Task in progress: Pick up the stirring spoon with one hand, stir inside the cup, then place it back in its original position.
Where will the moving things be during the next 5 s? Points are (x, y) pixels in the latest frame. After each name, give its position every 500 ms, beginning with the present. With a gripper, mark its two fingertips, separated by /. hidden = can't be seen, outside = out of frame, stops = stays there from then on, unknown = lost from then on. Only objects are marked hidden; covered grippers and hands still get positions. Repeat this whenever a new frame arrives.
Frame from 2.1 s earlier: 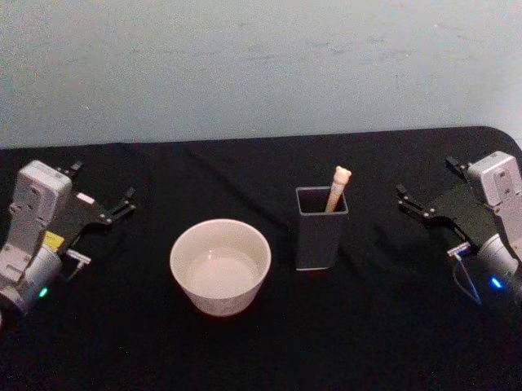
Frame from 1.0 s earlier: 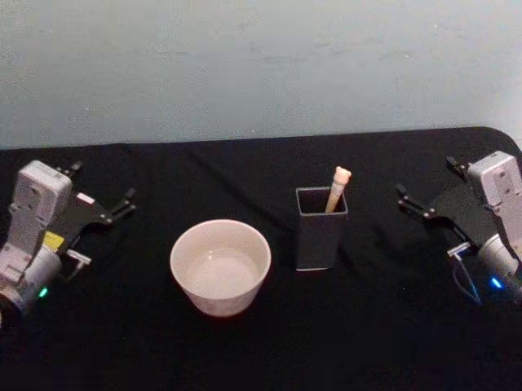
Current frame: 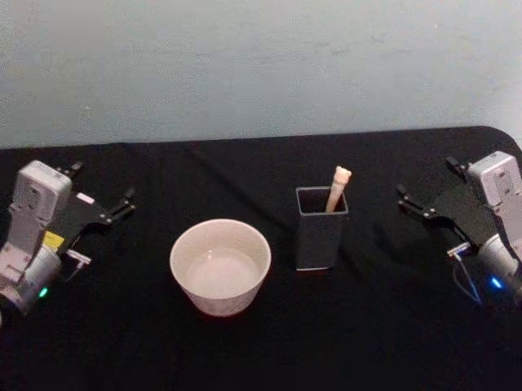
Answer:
spoon with bear-shaped handle: (328, 215) (328, 215) (328, 215) (328, 215) (328, 215) (328, 215) (328, 215) (328, 214) (328, 209) (330, 185) (329, 146)
robot's right gripper: (403, 189)/(450, 163) (402, 187)/(448, 161) (380, 186)/(422, 160) (343, 195)/(377, 171) (322, 189)/(354, 165) (317, 191)/(348, 166) (319, 188)/(344, 168) (327, 182)/(339, 173) (329, 180)/(336, 174) (330, 156)/(337, 148) (339, 108)/(348, 99)

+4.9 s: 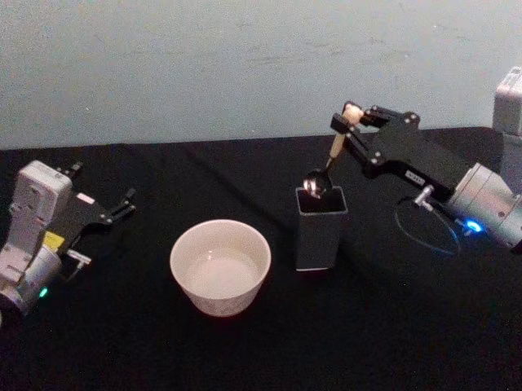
spoon with bear-shaped handle: (334, 153) (301, 132) (247, 177) (224, 211) (220, 225) (228, 229) (240, 238) (228, 253) (217, 237) (214, 236) (213, 239)
robot's right gripper: (339, 117)/(348, 109) (310, 91)/(319, 81) (234, 152)/(241, 141) (214, 185)/(220, 174) (212, 199)/(218, 189) (217, 201)/(224, 190) (237, 210)/(243, 200) (214, 231)/(220, 220) (202, 213)/(208, 203) (228, 205)/(235, 195) (225, 226)/(232, 215)

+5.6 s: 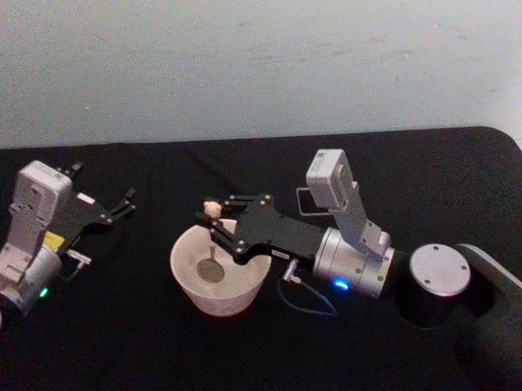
spoon with bear-shaped handle: (211, 243) (222, 246) (232, 249) (217, 247) (217, 245) (232, 242) (232, 243) (210, 246) (226, 227) (234, 216) (258, 179)
robot's right gripper: (202, 215)/(208, 204) (225, 199)/(232, 189) (232, 214)/(239, 204) (204, 228)/(210, 217) (208, 203)/(215, 193) (232, 200)/(239, 190) (224, 224)/(231, 214) (201, 217)/(208, 207) (218, 198)/(225, 189) (226, 187)/(233, 177) (252, 148)/(259, 138)

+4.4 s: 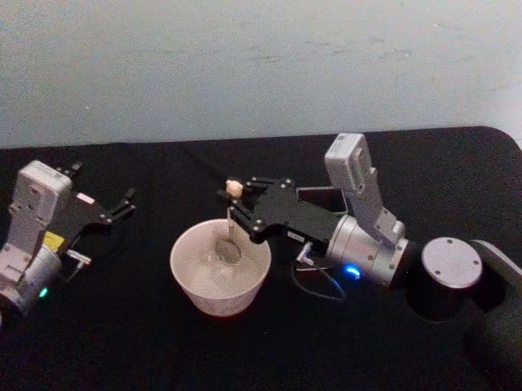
spoon with bear-shaped handle: (231, 223) (248, 187) (299, 148) (305, 168) (312, 188) (315, 208) (314, 214) (317, 214) (324, 214) stops
robot's right gripper: (224, 193)/(231, 184) (245, 155)/(252, 145) (302, 115)/(310, 105) (339, 116)/(348, 107) (326, 147)/(334, 138) (313, 176)/(320, 169) (311, 183)/(318, 176) (305, 186)/(321, 170) (298, 193)/(329, 164) (314, 155)/(352, 126) (370, 150)/(417, 135)

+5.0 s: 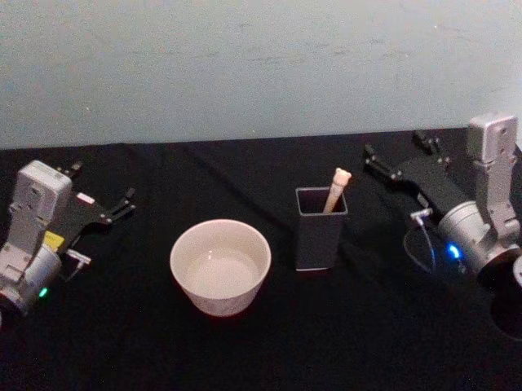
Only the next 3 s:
robot's right gripper: (370, 150)/(417, 135) (358, 190)/(402, 175) (359, 186)/(404, 172) stops

